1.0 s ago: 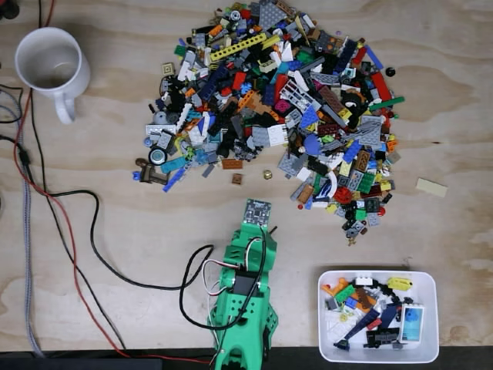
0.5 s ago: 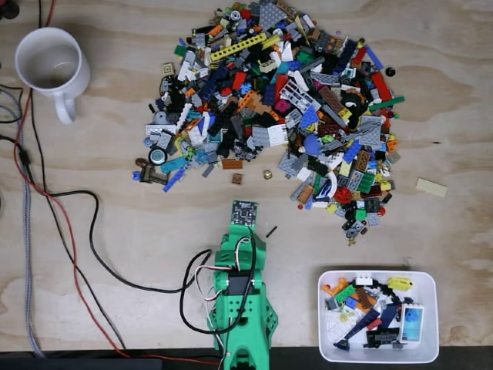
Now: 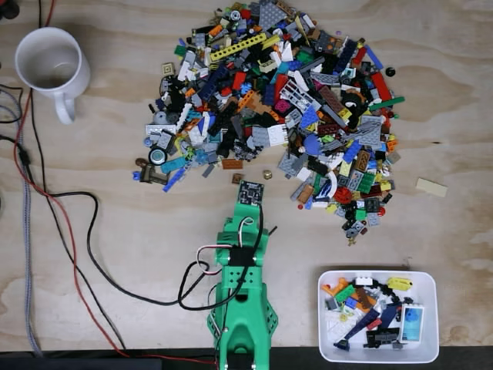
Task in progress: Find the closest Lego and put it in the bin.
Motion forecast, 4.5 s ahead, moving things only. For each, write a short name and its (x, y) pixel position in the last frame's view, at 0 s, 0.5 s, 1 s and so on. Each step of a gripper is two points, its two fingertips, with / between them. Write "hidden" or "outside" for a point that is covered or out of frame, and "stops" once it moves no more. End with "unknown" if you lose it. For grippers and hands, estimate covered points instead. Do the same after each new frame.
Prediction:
small brown square Lego plate: (237, 179) hidden hidden hidden hidden hidden hidden hidden hidden (389, 328)
gripper: (249, 228)/(245, 226) (239, 201)/(226, 197) (241, 194)/(228, 191) (246, 194)/(235, 191) (246, 188)/(240, 186) (359, 223)/(353, 218) (389, 315)/(387, 307) (391, 310)/(387, 294) (301, 218)/(301, 218) (252, 232)/(252, 232)

